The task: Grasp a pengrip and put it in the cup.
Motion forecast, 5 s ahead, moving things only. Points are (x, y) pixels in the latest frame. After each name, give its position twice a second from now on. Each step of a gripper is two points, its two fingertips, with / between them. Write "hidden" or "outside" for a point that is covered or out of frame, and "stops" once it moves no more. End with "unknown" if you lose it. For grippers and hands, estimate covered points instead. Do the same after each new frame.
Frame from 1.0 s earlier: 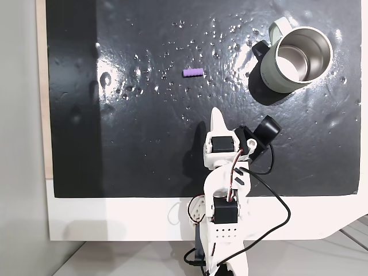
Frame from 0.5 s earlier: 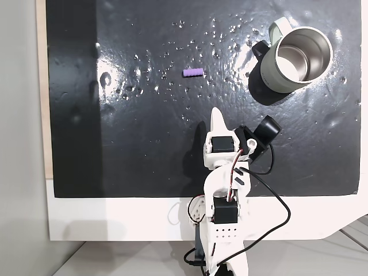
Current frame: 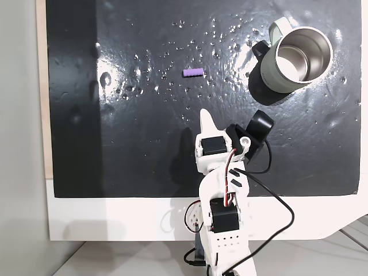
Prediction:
purple pen grip: (193, 72) (193, 72) (193, 72) hidden hidden hidden hidden hidden hidden hidden (228, 62)
gripper: (208, 110)/(208, 110) (196, 99)/(196, 98) (186, 96)/(185, 73) (195, 90)/(195, 68) (198, 76)/(198, 56) (194, 80)/(194, 62) (197, 85)/(198, 67) (197, 82)/(197, 76) (198, 74)/(198, 73) (201, 60)/(201, 59) (235, 64)/(235, 63)

